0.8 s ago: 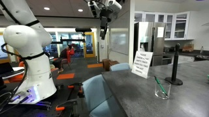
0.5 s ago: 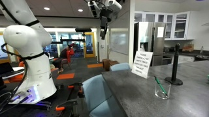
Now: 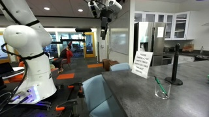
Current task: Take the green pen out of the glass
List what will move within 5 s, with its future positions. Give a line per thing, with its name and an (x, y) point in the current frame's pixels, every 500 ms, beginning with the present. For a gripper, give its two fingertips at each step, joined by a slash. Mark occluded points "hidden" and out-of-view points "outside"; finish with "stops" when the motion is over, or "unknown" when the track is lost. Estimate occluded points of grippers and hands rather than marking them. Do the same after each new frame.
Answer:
gripper: (103, 37)/(104, 40) (123, 48)/(120, 48) (142, 59)/(141, 56) (149, 64)/(152, 62) (155, 71)/(160, 69) (158, 78)/(162, 76) (158, 81)/(162, 79) (158, 83)/(162, 82) stops

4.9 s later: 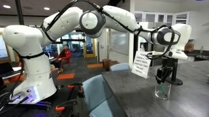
green pen: (161, 87) (161, 88) (162, 87) (164, 78) (165, 69) (167, 68) (153, 72) (137, 83) (136, 88) (139, 93) (139, 97)
gripper: (159, 83)/(162, 82) (158, 86)/(161, 86) (159, 86)/(160, 86) (163, 78)/(164, 77) (164, 68)/(165, 68) (166, 69)/(166, 70) (152, 72)/(153, 72) (135, 83)/(136, 83) (133, 90)/(134, 89) (140, 89)/(142, 89) (136, 83)/(142, 82)

